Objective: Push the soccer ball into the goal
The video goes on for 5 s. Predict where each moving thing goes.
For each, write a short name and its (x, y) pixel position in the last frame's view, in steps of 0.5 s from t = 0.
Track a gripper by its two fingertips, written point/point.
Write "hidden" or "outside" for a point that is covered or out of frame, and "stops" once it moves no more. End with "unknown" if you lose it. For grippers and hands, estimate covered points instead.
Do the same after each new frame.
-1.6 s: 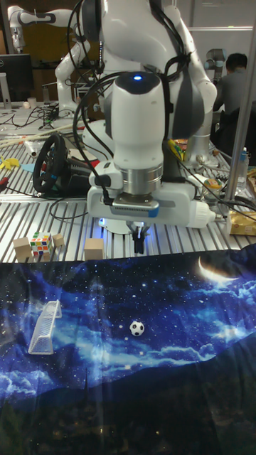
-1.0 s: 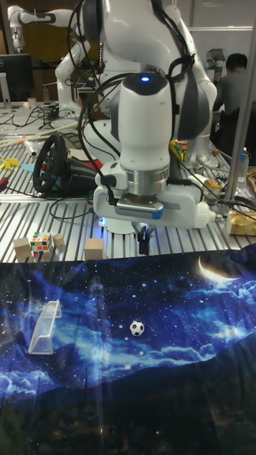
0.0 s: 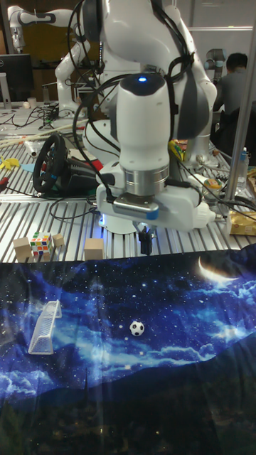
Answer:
robot gripper: (144, 253)/(148, 255) (148, 263)/(152, 264) (153, 275)/(156, 277) (158, 287)/(161, 289) (158, 297)/(161, 300) (155, 305)/(158, 307) (153, 311)/(156, 314) (152, 313)/(155, 315) (151, 314)/(153, 317) (151, 316)/(154, 318) (153, 317)/(155, 319)

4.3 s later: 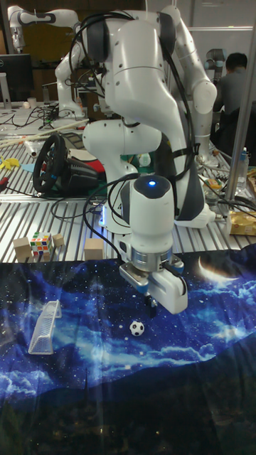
small black and white soccer ball: (137, 328) (137, 328) (137, 328) (137, 328) (137, 328) (137, 328) (137, 328) (137, 328) (135, 328) (126, 329) (117, 330)
robot gripper: (150, 315)/(153, 317) (152, 316)/(155, 319) (153, 319)/(156, 321) (154, 322)/(156, 325) (154, 326)/(156, 329) (154, 330)/(156, 332) (154, 333)/(156, 336) (152, 334)/(153, 336) (148, 334)/(149, 337) (139, 333)/(140, 336) (130, 332)/(131, 335)

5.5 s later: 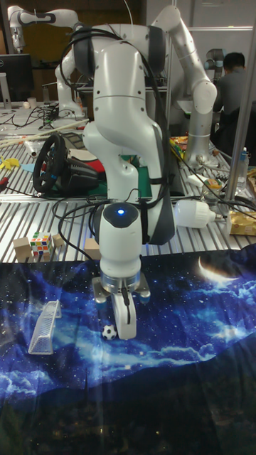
small black and white soccer ball: (109, 332) (109, 332) (109, 332) (108, 332) (108, 332) (108, 332) (106, 332) (108, 334) (112, 338) (116, 342) (118, 344)
robot gripper: (121, 330)/(122, 333) (121, 330)/(122, 333) (121, 331)/(122, 333) (120, 331)/(121, 334) (120, 331)/(120, 334) (119, 330)/(119, 333) (118, 329)/(118, 332) (117, 328)/(117, 331) (113, 326)/(113, 328) (110, 323)/(110, 326) (111, 321)/(112, 324)

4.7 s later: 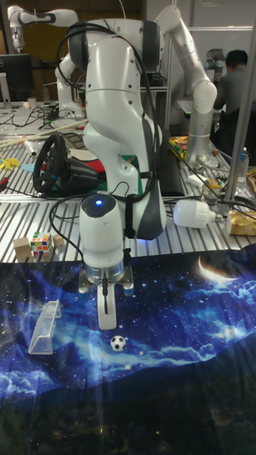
robot gripper: (108, 322)/(108, 325) (114, 321)/(114, 324) (118, 320)/(118, 323) (119, 321)/(120, 324) (119, 321)/(121, 324) (122, 321)/(123, 324) (126, 320)/(128, 323) (130, 321)/(132, 323) (137, 328)/(138, 331) (138, 335)/(139, 338) (136, 339)/(137, 342)

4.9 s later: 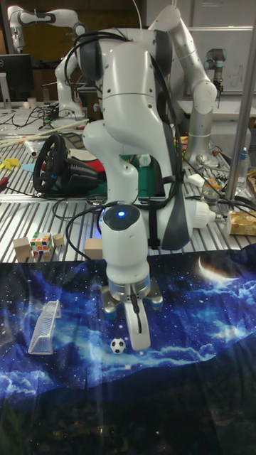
small black and white soccer ball: (118, 346) (116, 346) (114, 347) (113, 347) (113, 348) (113, 348) (113, 348) hidden hidden (111, 331) (111, 331)
robot gripper: (137, 339)/(138, 341) (132, 340)/(132, 343) (127, 342)/(127, 344) (124, 343)/(123, 346) (124, 345)/(123, 348) (124, 347)/(124, 350) (122, 347)/(121, 350) (115, 344)/(115, 347) (116, 341)/(116, 344) (119, 338)/(119, 341) (122, 336)/(123, 339)

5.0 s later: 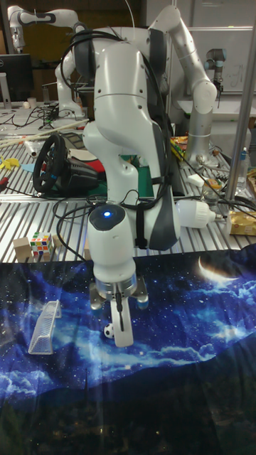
small black and white soccer ball: (111, 331) (111, 329) (110, 328) (109, 326) (110, 324) stops
robot gripper: (122, 336)/(123, 339) (120, 336)/(121, 339) (118, 335)/(118, 338) (115, 335)/(116, 337) (119, 332)/(120, 335) (122, 329)/(123, 332) (122, 327)/(124, 330) (123, 325)/(124, 328) stops

